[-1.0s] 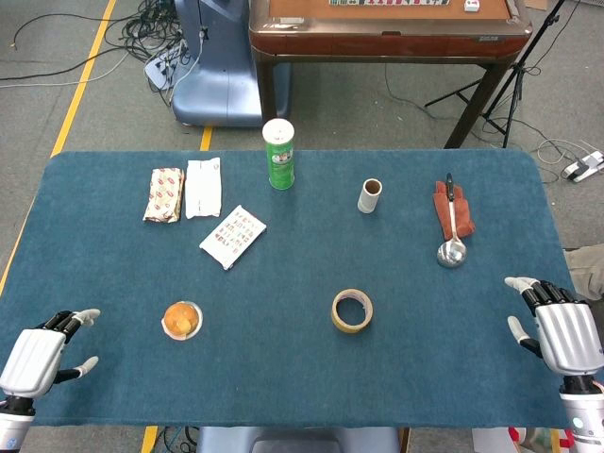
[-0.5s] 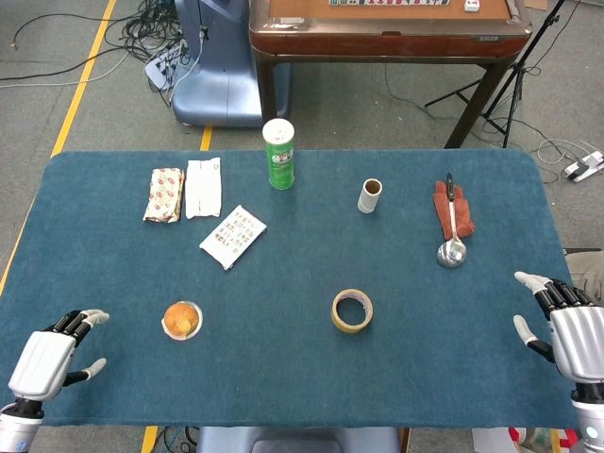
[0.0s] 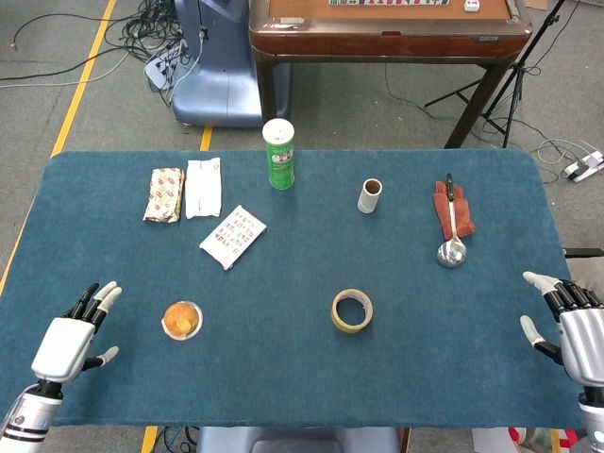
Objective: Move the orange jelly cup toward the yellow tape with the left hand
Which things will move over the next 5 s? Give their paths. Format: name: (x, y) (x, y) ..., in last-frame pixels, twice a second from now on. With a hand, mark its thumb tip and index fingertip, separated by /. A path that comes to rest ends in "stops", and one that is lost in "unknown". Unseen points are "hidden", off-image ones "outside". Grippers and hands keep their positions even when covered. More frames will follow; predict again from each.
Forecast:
orange jelly cup: (182, 320) (182, 320) (182, 320) (183, 319) (200, 318) (214, 313) (225, 310) (232, 310) (232, 310) (235, 311) (248, 311)
left robot hand: (117, 348)/(121, 289) (135, 334)/(144, 277) (153, 327)/(168, 272) (165, 322)/(179, 266) (184, 322)/(200, 268) (198, 320)/(216, 261) (211, 319)/(230, 261) (218, 317)/(236, 262) (201, 308)/(216, 252) (217, 307)/(233, 253) (232, 311)/(252, 261)

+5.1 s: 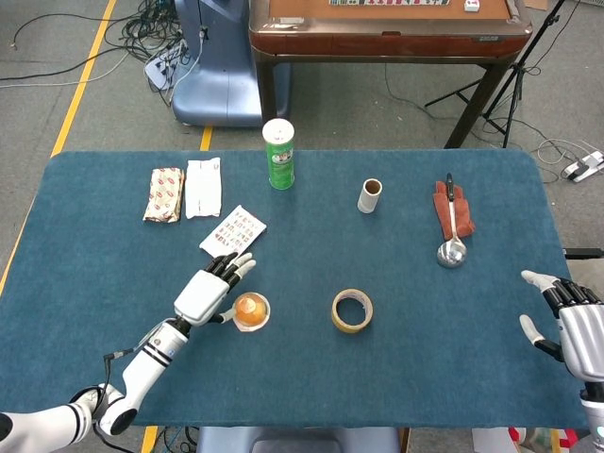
orange jelly cup: (251, 311) (256, 311) (256, 311) (257, 311) (262, 308) (272, 300) (281, 293) (286, 289) (289, 284) stops
left robot hand: (235, 311)/(256, 262) (241, 317)/(263, 265) (238, 319)/(265, 270) (247, 322)/(277, 276) (254, 317)/(286, 270) (264, 310)/(294, 261) (275, 302)/(305, 254) (280, 299)/(310, 251) (284, 294)/(313, 245) (266, 296)/(293, 244) (241, 302)/(267, 250)
right robot hand: (522, 315)/(522, 273) (522, 315)/(522, 273) (522, 315)/(523, 273) (523, 315)/(524, 273) (525, 315)/(526, 272) (528, 314)/(528, 271) (528, 313)/(530, 270) (539, 311)/(543, 268) (545, 310)/(551, 266) (541, 310)/(546, 266) (535, 311)/(539, 268)

